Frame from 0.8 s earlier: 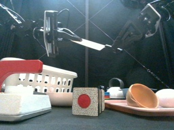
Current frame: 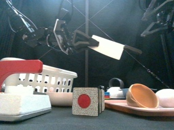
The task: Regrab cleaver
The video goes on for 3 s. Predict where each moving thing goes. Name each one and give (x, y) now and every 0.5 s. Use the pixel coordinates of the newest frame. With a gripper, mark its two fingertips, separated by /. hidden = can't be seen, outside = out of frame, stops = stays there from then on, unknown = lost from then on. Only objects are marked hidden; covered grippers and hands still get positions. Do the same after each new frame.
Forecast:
cleaver with black handle: (112, 48) (117, 49) (120, 48) (122, 47) (125, 44) (127, 42) (128, 42)
left gripper: (99, 44)/(98, 43) (103, 45)/(103, 44) (105, 44)/(105, 43) (107, 43)/(107, 42) (110, 40)/(109, 39) (112, 39)/(111, 38) (113, 39)/(112, 39)
right gripper: (142, 20)/(141, 36) (161, 28)/(167, 39) (159, 34)/(160, 38) (157, 41)/(154, 41) (157, 48)/(151, 48) (155, 47)/(148, 48) (153, 47)/(149, 48)

